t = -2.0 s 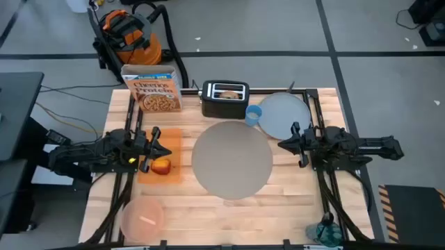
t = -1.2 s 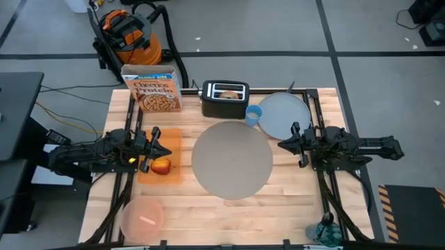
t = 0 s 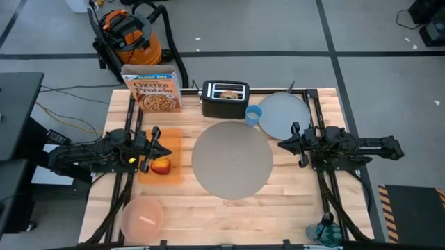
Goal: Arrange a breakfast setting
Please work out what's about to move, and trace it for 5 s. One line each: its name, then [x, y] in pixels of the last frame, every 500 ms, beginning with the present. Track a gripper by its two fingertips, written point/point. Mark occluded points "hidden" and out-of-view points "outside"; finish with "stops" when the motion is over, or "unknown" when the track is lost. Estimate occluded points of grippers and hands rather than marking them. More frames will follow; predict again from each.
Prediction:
robot's right gripper: [277, 145]/[277, 144] [277, 145]/[277, 144] [277, 145]/[277, 144] [277, 145]/[277, 144] [285, 134]/[285, 133] [268, 126]/[269, 123] [253, 121]/[263, 108] [258, 123]/[267, 110] [253, 122]/[262, 110] [244, 120]/[252, 108] [244, 121]/[251, 110]

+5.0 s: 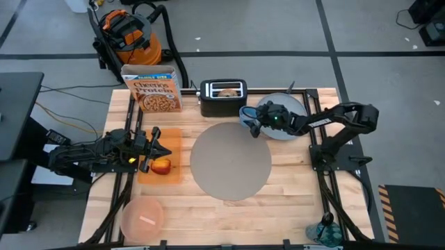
robot's right gripper: [244, 121]/[251, 110] [244, 127]/[250, 114] [247, 129]/[255, 117] [245, 120]/[255, 111] [245, 119]/[257, 108] [245, 119]/[256, 108] [251, 123]/[261, 110] [271, 140]/[276, 130] [272, 139]/[275, 134] [275, 138]/[275, 136] [274, 134]/[274, 133]

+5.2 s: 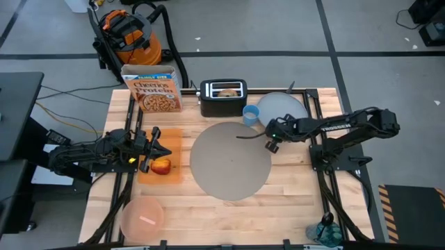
blue-gray plate: [282, 114] [283, 109] [270, 124] [247, 151] [224, 177] [212, 191] [207, 197] [204, 201] stops
robot's left gripper: [171, 152]/[171, 153] [171, 152]/[171, 153] [171, 152]/[171, 153] [171, 152]/[171, 153] [171, 152]/[171, 153] [171, 152]/[171, 153] [171, 152]/[171, 153] [171, 152]/[171, 153] [171, 152]/[170, 152] [174, 153]/[174, 153] [184, 174]/[184, 174]
robot's right gripper: [274, 132]/[274, 132] [273, 123]/[274, 122] [270, 106]/[271, 106] [249, 123]/[249, 122] [237, 190]/[236, 189] [236, 219]/[235, 219] [230, 219]/[229, 218] [231, 217]/[227, 213] [235, 210]/[232, 201] [240, 199]/[237, 191] [247, 188]/[244, 180]

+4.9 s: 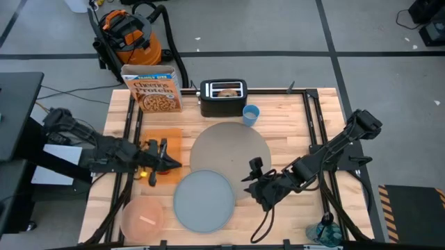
translucent pink bowl: [142, 219] [142, 219] [142, 219] [142, 219] [142, 219] [143, 219] [147, 216] [151, 214] [210, 172] [227, 146] [228, 148]
robot's left gripper: [182, 166]/[182, 166] [181, 214]/[181, 214] [167, 244]/[167, 245] [155, 234]/[157, 236] [155, 226]/[161, 233] [154, 230]/[158, 234] [153, 240]/[154, 240] [163, 238]/[163, 239] [209, 195]/[209, 195] [222, 166]/[222, 166] [219, 169]/[219, 170]
robot's right gripper: [245, 190]/[242, 181] [249, 184]/[247, 176] [245, 180]/[242, 171] [242, 176]/[240, 168] [245, 176]/[243, 168] [245, 177]/[243, 169] [245, 177]/[243, 169] [246, 175]/[243, 167] [256, 175]/[255, 166] [256, 181]/[255, 172] [255, 182]/[255, 174]

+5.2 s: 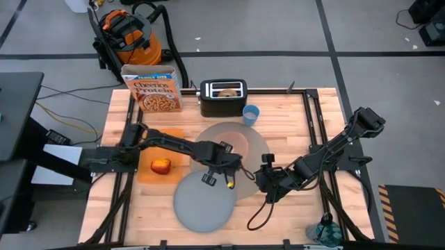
robot's left gripper: [221, 166]/[221, 167] [218, 166]/[218, 167] [219, 166]/[218, 170] [212, 162]/[211, 167] [180, 165]/[181, 173] [154, 156]/[159, 171] [161, 156]/[162, 171] [159, 156]/[160, 172] [164, 156]/[165, 173] [175, 151]/[177, 166] [174, 158]/[173, 171]
robot's right gripper: [255, 182]/[255, 174] [256, 182]/[255, 174] [257, 185]/[255, 176] [259, 185]/[258, 176] [259, 185]/[258, 176] [252, 185]/[251, 176] [251, 182]/[250, 172] [251, 182]/[251, 173] [238, 171]/[237, 161] [234, 161]/[233, 150] [238, 164]/[237, 154]

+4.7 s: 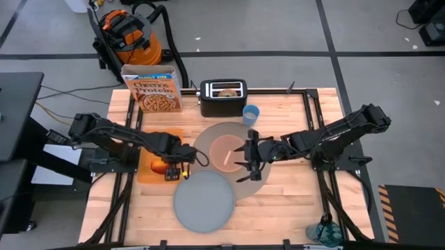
red-yellow apple: [161, 166] [159, 166] [156, 168] [154, 168] [154, 167] [189, 151] [203, 130] [205, 131] [205, 132] hidden hidden
robot's left gripper: [176, 156]/[176, 171] [173, 159]/[173, 171] [172, 162]/[172, 168] [168, 164]/[168, 167] [168, 165]/[168, 165] [200, 148]/[200, 148] [212, 125]/[212, 125] [215, 127]/[215, 127] [215, 126]/[215, 126] [214, 125]/[214, 126] [212, 120]/[214, 125]
robot's right gripper: [235, 163]/[235, 152] [238, 165]/[237, 154] [237, 161]/[237, 150] [237, 161]/[237, 150] [237, 162]/[237, 152] [238, 163]/[237, 152] [240, 168]/[239, 158] stops

